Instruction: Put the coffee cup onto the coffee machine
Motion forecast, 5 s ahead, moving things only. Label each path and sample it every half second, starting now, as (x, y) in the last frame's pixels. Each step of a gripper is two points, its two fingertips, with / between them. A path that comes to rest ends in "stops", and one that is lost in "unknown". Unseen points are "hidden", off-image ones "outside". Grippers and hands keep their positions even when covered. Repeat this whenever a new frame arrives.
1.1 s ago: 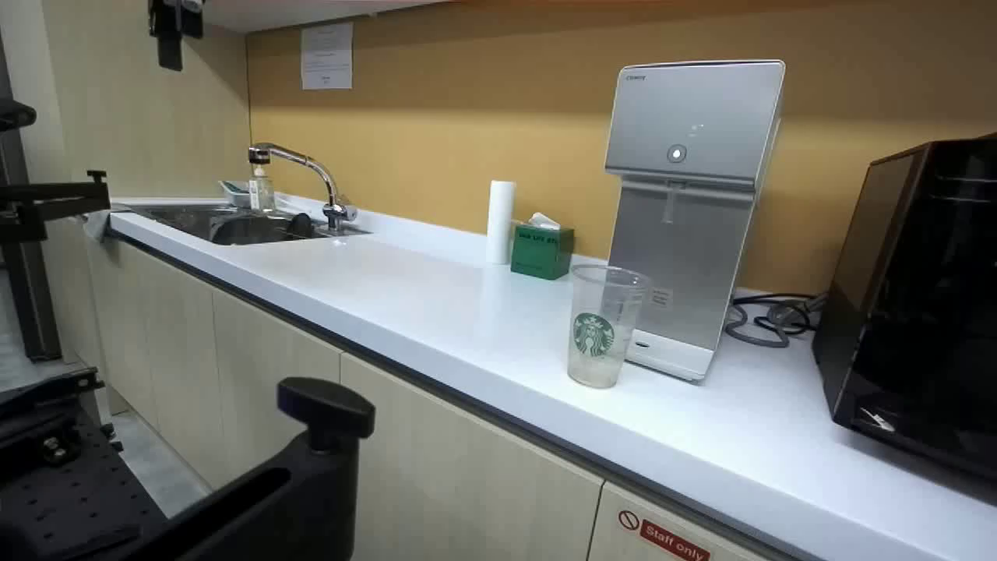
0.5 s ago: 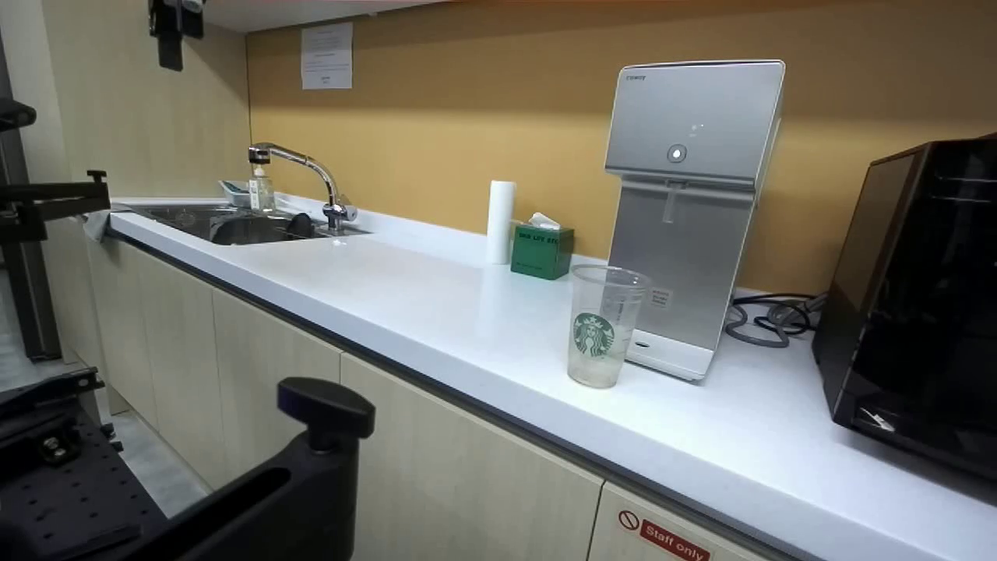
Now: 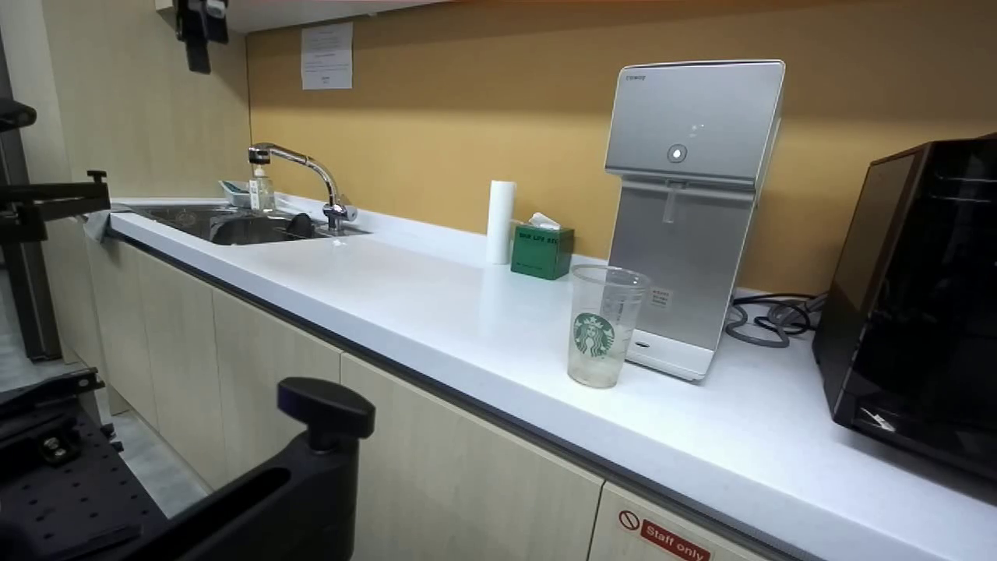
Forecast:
gripper: (219, 44)/(202, 71) (330, 66)/(311, 85) (406, 92)/(355, 105) (421, 98)/(369, 110) (490, 154)/(433, 162) (538, 204)/(477, 211) (544, 214)/(483, 220) (570, 249)/(510, 255) (585, 273)/(536, 276) (581, 281)/(563, 282) (588, 268)/(585, 268)

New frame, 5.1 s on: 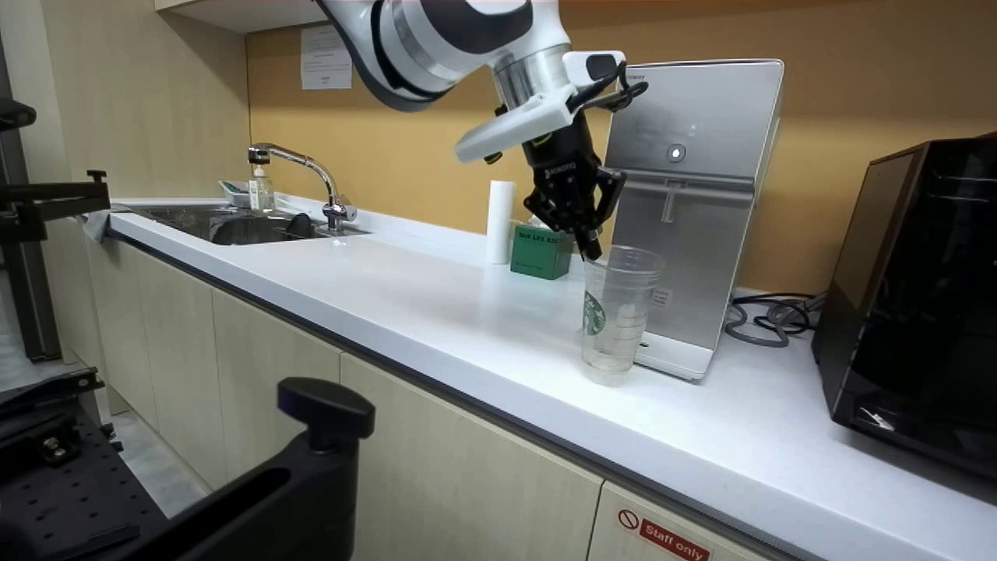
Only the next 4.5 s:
clear plastic Starbucks cup: (618, 310) (631, 285) (603, 288) (619, 296) (634, 295) stops
gripper: (596, 260)/(592, 260) (603, 236)/(600, 237) (581, 240)/(578, 241) (593, 254)/(589, 255) (609, 253)/(606, 254) (616, 249)/(613, 250) (620, 251)/(617, 252) (627, 247)/(602, 256) (640, 238)/(584, 256) (645, 221)/(583, 242)

